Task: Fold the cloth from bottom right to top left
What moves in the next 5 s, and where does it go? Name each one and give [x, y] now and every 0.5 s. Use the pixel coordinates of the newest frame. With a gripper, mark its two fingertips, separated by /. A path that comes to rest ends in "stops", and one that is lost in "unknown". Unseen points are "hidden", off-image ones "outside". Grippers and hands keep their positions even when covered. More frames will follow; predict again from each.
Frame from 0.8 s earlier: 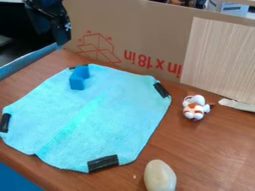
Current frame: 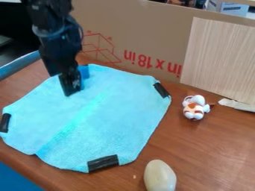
turquoise cloth with black tape: [88, 118] [88, 118] [88, 118] [88, 118] [88, 118] [86, 119] [82, 124] [79, 124] [79, 119] [80, 113] [80, 108]
blue arch block: [79, 77] hidden hidden hidden hidden [80, 78] [81, 83] [81, 85] hidden hidden hidden
black robot gripper: [73, 94]/[67, 86] [84, 132]/[76, 126] [96, 171]/[85, 165] [102, 183]/[93, 176] [107, 187]/[95, 175] [100, 189]/[93, 177] [82, 190]/[78, 183] [73, 163]/[70, 159] [71, 135]/[68, 132] [69, 112]/[66, 109] [67, 90]/[64, 87]

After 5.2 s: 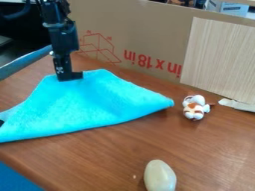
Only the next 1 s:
turquoise cloth with black tape: [80, 106] [81, 103] [81, 99]
black robot gripper: [66, 81]/[64, 78] [64, 78]/[62, 74] [63, 75]/[60, 70]

